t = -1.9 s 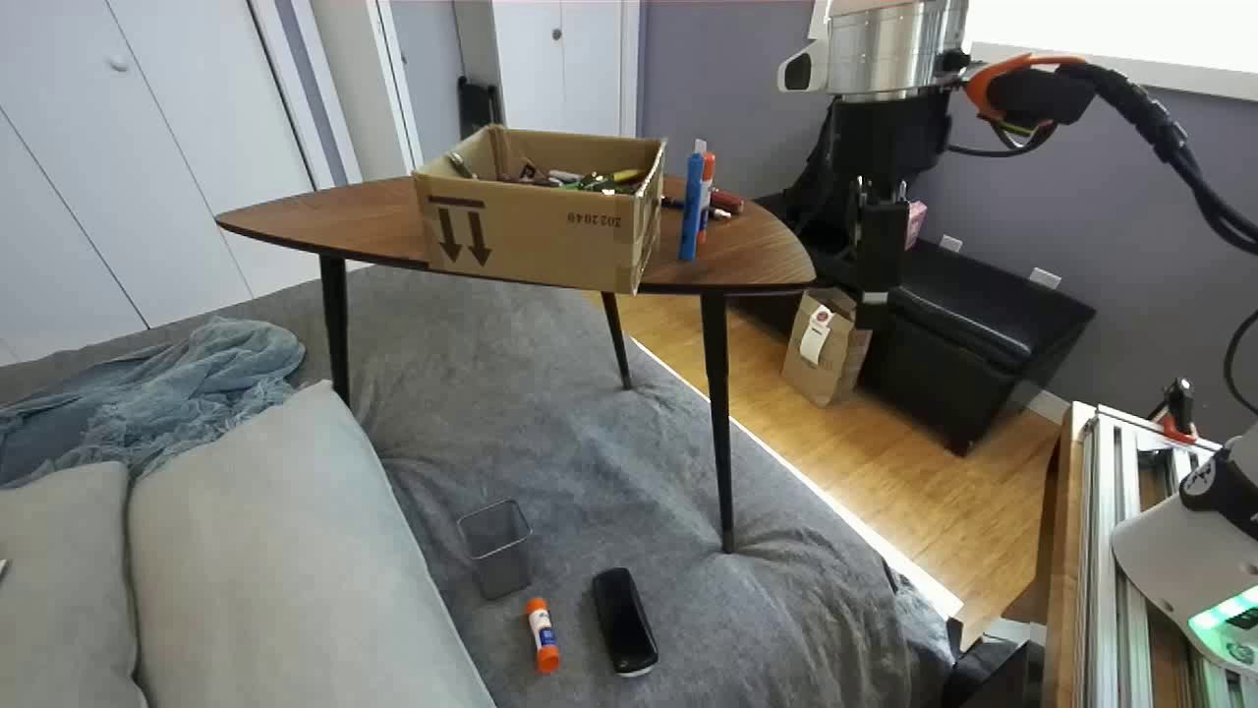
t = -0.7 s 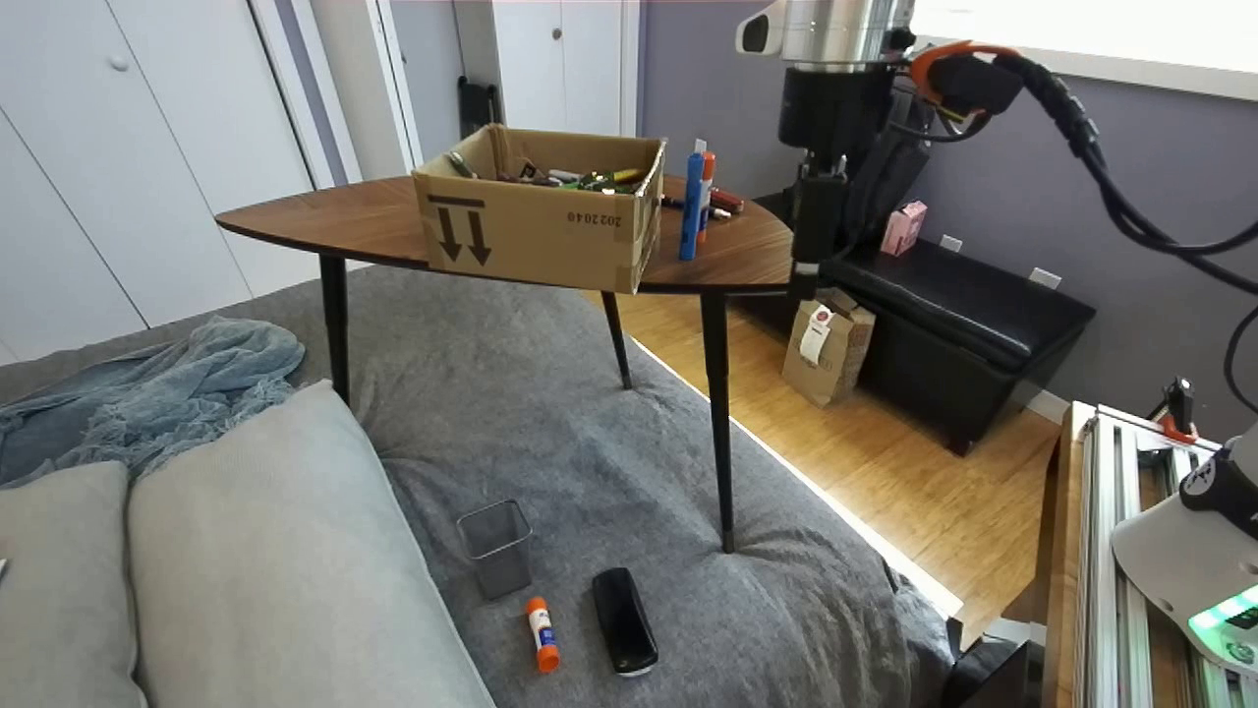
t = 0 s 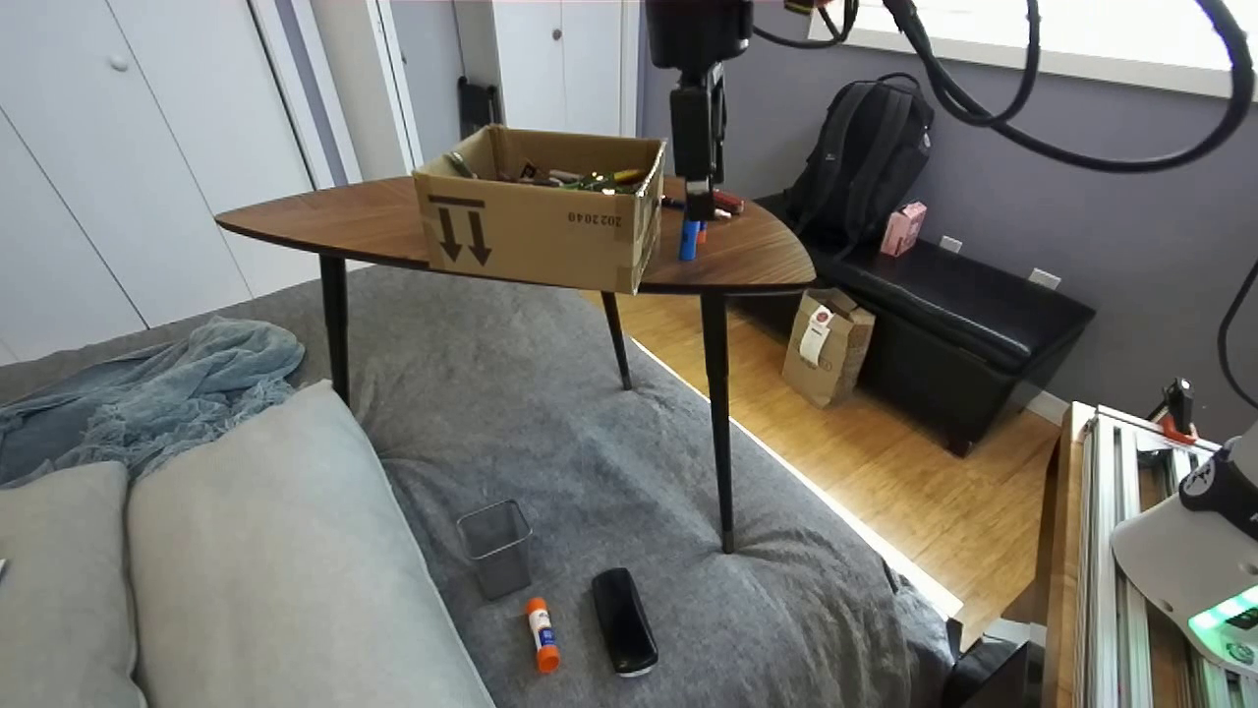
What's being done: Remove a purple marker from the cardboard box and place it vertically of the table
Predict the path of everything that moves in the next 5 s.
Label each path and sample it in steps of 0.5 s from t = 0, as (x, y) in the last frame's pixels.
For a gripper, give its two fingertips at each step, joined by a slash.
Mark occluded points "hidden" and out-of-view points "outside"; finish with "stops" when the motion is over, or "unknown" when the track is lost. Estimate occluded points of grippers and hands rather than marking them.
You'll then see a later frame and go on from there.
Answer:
gripper: (712, 182)/(702, 217) (649, 114)/(642, 142) (634, 116)/(628, 144) (607, 133)/(607, 160) (604, 173)/(606, 196) (606, 187)/(607, 206) (606, 193)/(605, 211) (602, 201)/(601, 212) (588, 199)/(584, 215) (575, 201)/(572, 209) (571, 198)/(568, 205)

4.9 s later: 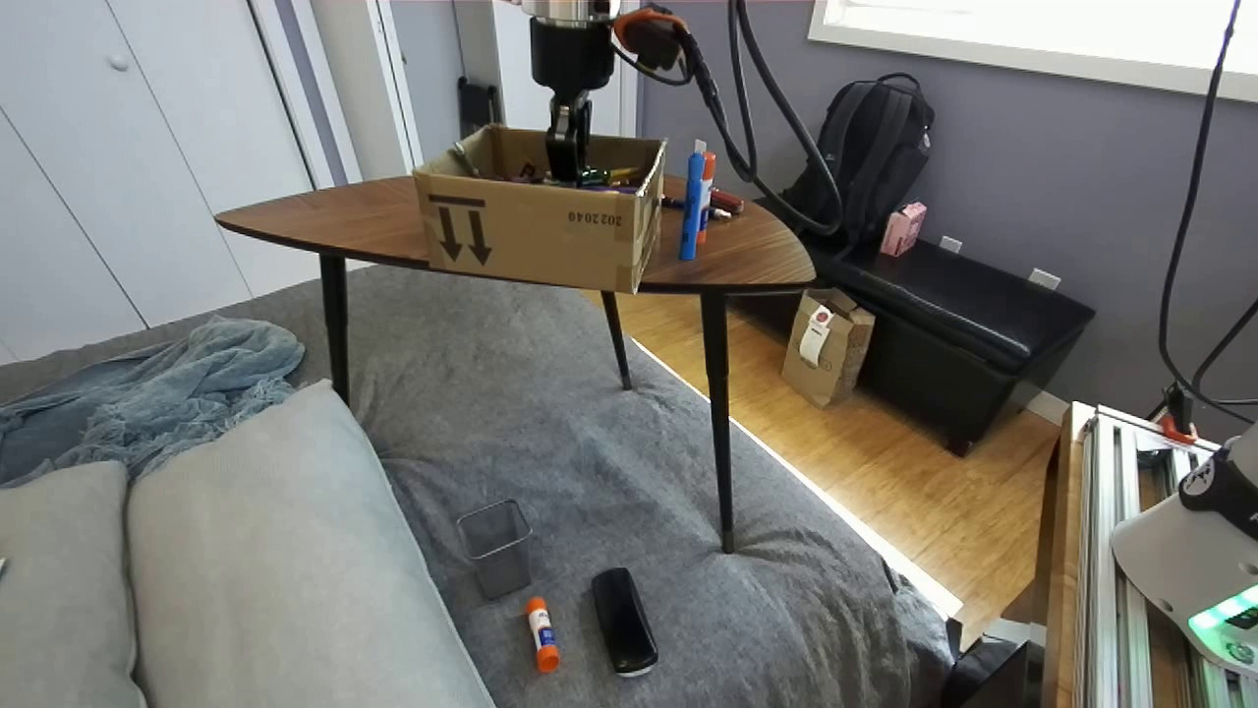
purple marker: (578, 191) (574, 143) (662, 79) (756, 13) (786, 9) (801, 21) (780, 79) (780, 85) (780, 106) (784, 117) (786, 106)
gripper: (572, 200)/(569, 207) (559, 147)/(555, 154) (576, 55)/(571, 62) outside outside outside/(783, 5) (762, 76)/(751, 82) (767, 74)/(756, 82) (767, 95)/(755, 103) (771, 107)/(759, 115) (775, 93)/(762, 101)

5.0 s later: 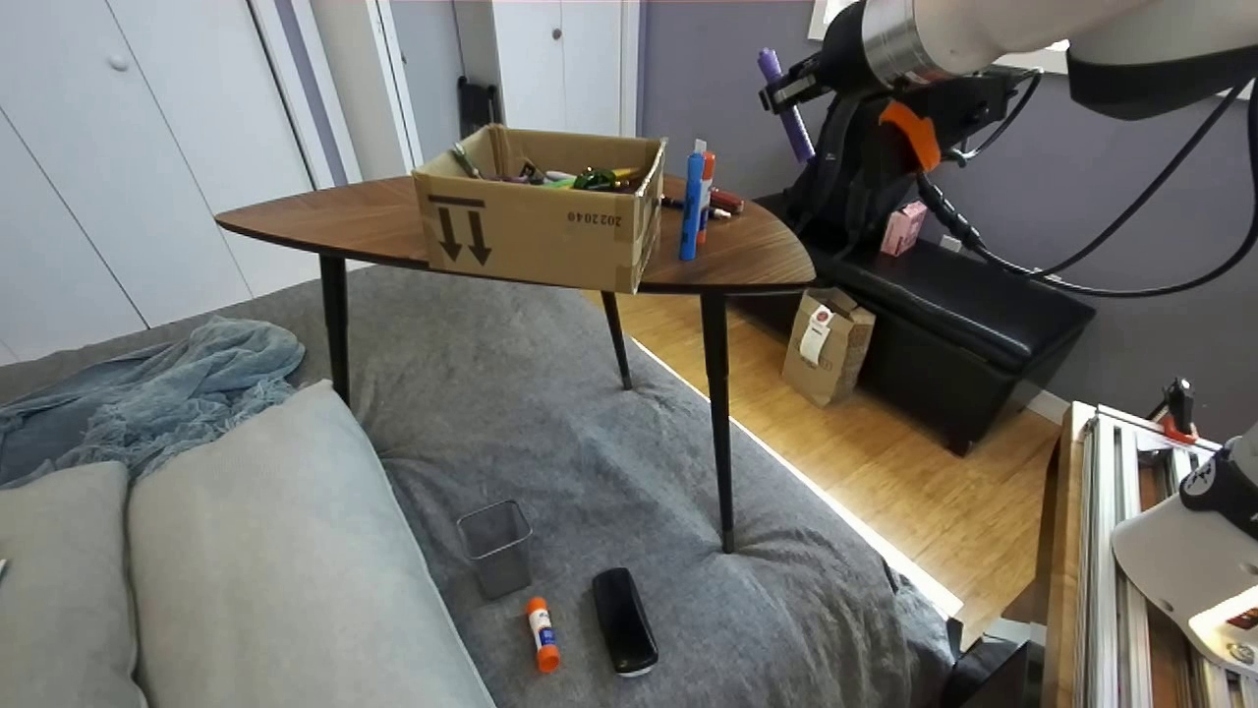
purple marker: (786, 106) (811, 116) (830, 108) (815, 121) (808, 129) (796, 149) (786, 166) (781, 180) (784, 183) stops
gripper: (775, 93)/(762, 101) (797, 96)/(783, 101) (825, 95)/(810, 97) (808, 106)/(794, 107) (806, 112)/(792, 113) (791, 138)/(777, 140) (777, 154)/(762, 157) (775, 167)/(761, 170) (780, 174)/(766, 177) (782, 169)/(767, 171) (778, 180)/(764, 181)

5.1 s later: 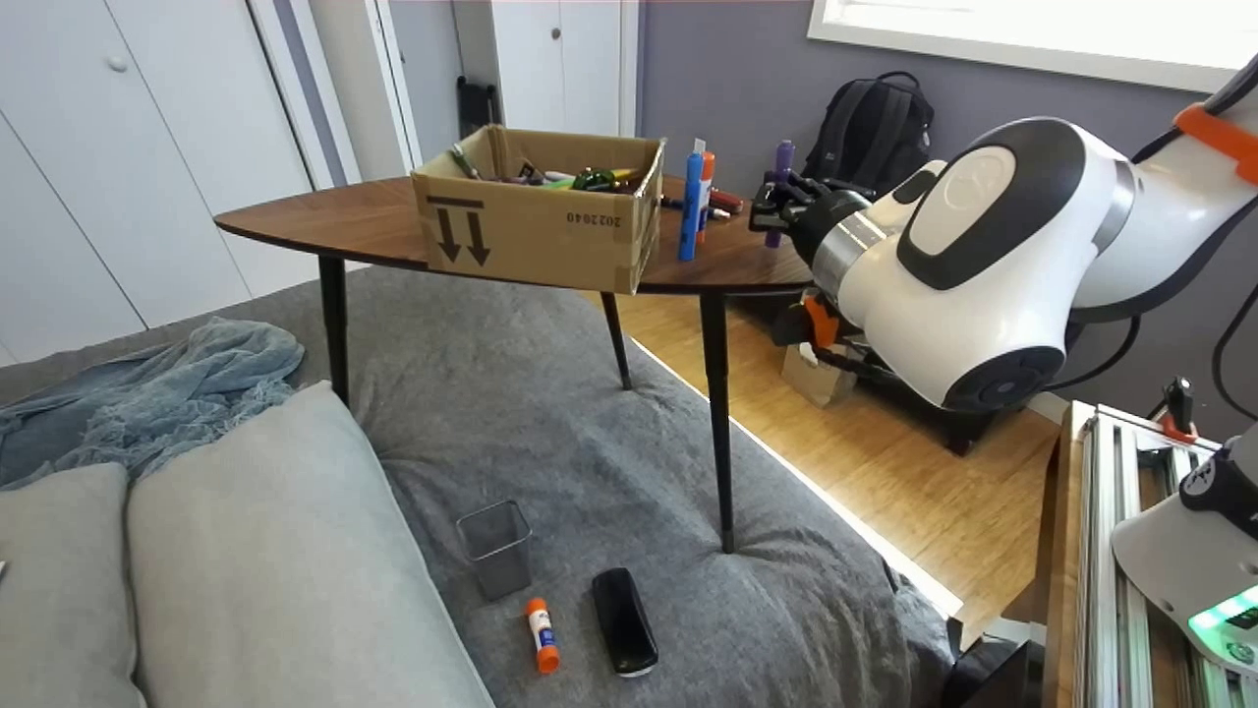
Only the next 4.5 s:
gripper: (777, 180)/(763, 182) (769, 176)/(754, 177) (770, 176)/(755, 177) (770, 179)/(755, 180) (777, 181)/(746, 183) (780, 187)/(739, 189) (776, 213)/(709, 220) (761, 202)/(695, 206) (757, 109)/(688, 110) (788, 3)/outside

